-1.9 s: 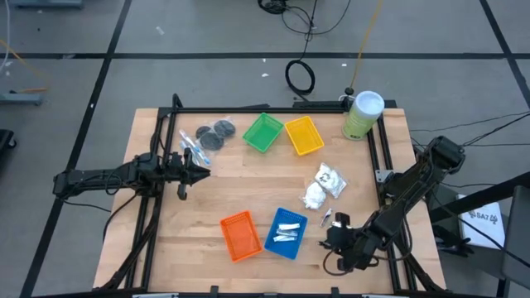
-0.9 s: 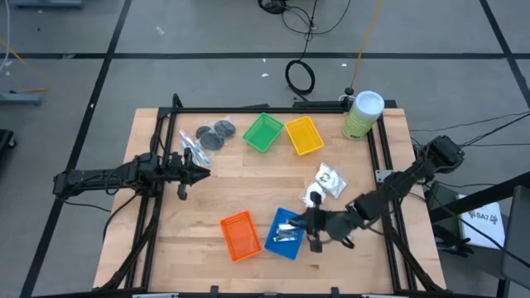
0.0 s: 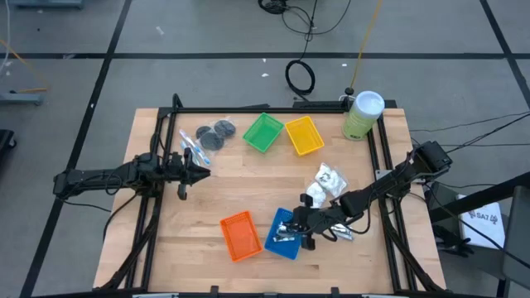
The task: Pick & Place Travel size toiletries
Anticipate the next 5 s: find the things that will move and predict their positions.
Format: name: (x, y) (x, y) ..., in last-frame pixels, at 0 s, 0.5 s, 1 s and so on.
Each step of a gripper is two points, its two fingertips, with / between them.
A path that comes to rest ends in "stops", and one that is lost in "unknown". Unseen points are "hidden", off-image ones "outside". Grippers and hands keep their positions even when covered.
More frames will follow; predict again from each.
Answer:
small silver toiletry tube: (342, 233) (342, 233) hidden hidden (342, 233) (340, 237) (334, 243) (331, 244) (328, 249) (325, 259) (322, 269)
robot's right gripper: (285, 225)/(285, 221) (285, 227)/(285, 219) (309, 240)/(308, 233) (338, 242)/(339, 236) (343, 240)/(344, 234) (339, 248)/(340, 243) (335, 248)/(336, 243) (332, 248)/(332, 245) (330, 249)/(330, 246) (329, 251)/(329, 248) (325, 270)/(324, 268)

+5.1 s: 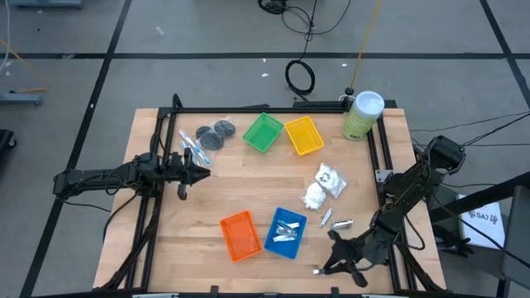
small silver toiletry tube: (321, 271) (311, 264) (296, 243) (287, 243) (280, 241) stops
robot's right gripper: (325, 274)/(323, 271) (314, 266)/(313, 263) (299, 244)/(298, 241) (291, 243)/(290, 240) (283, 241)/(283, 238) (280, 248)/(280, 245) stops

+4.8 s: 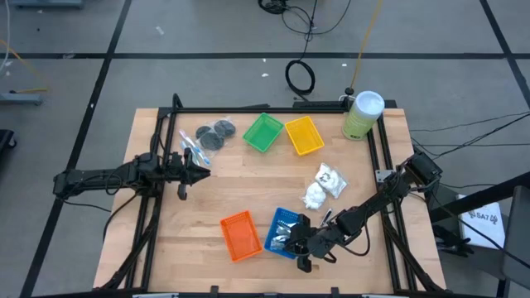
robot's right gripper: (281, 248)/(281, 244) (281, 248)/(281, 244) (281, 249)/(281, 241) (283, 253)/(282, 242) (316, 243)/(317, 233) (336, 234)/(337, 225) (342, 237)/(343, 229) (341, 235)/(342, 227) stops

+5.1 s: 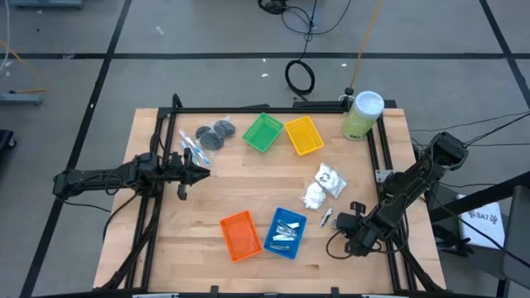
small silver toiletry tube: (341, 224) (336, 228) (323, 237) (306, 238) (292, 232) (287, 230) stops
robot's right gripper: (340, 232)/(340, 230) (337, 232)/(337, 230) (322, 241)/(322, 239) (302, 239)/(301, 237) (289, 230)/(289, 228) (287, 226)/(287, 224) (287, 226)/(287, 223) (291, 228)/(290, 224) (322, 223)/(322, 219) (339, 223)/(340, 214) (342, 222)/(344, 215)

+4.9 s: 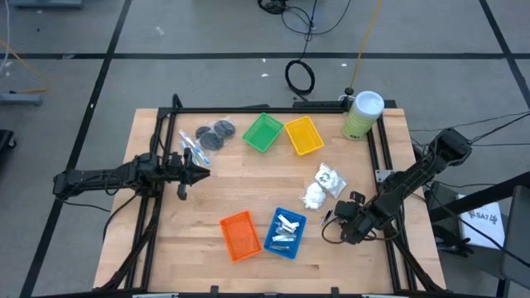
small silver toiletry tube: (342, 221) (342, 221) (334, 230) (324, 240) (310, 243) (298, 242) (295, 235) (293, 228) (291, 222) stops
robot's right gripper: (342, 222)/(344, 214) (343, 221)/(343, 218) (335, 231)/(336, 229) (323, 246)/(323, 244) (312, 251)/(311, 249) (293, 243)/(293, 241) (287, 221)/(287, 219) (288, 221)/(288, 219) (287, 222)/(287, 220) (288, 227)/(288, 224) (287, 230)/(286, 221)

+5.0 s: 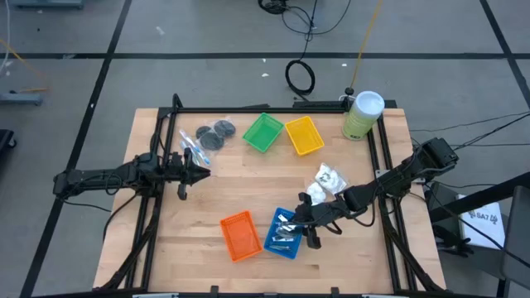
small silver toiletry tube: (289, 224) (289, 227) (285, 239) stops
small white toiletry tube: hidden hidden hidden hidden (328, 218) (329, 218) (331, 219) (331, 221) (319, 229) (304, 236) (291, 242)
robot's right gripper: (287, 230)/(286, 221) (287, 231)/(286, 221) (288, 237)/(285, 226) (305, 237)/(303, 226) (325, 222)/(324, 214) (328, 223)/(328, 215) (333, 225)/(334, 219) (333, 222)/(333, 221) (316, 236)/(315, 235) (307, 237)/(306, 235) (290, 247)/(290, 244)

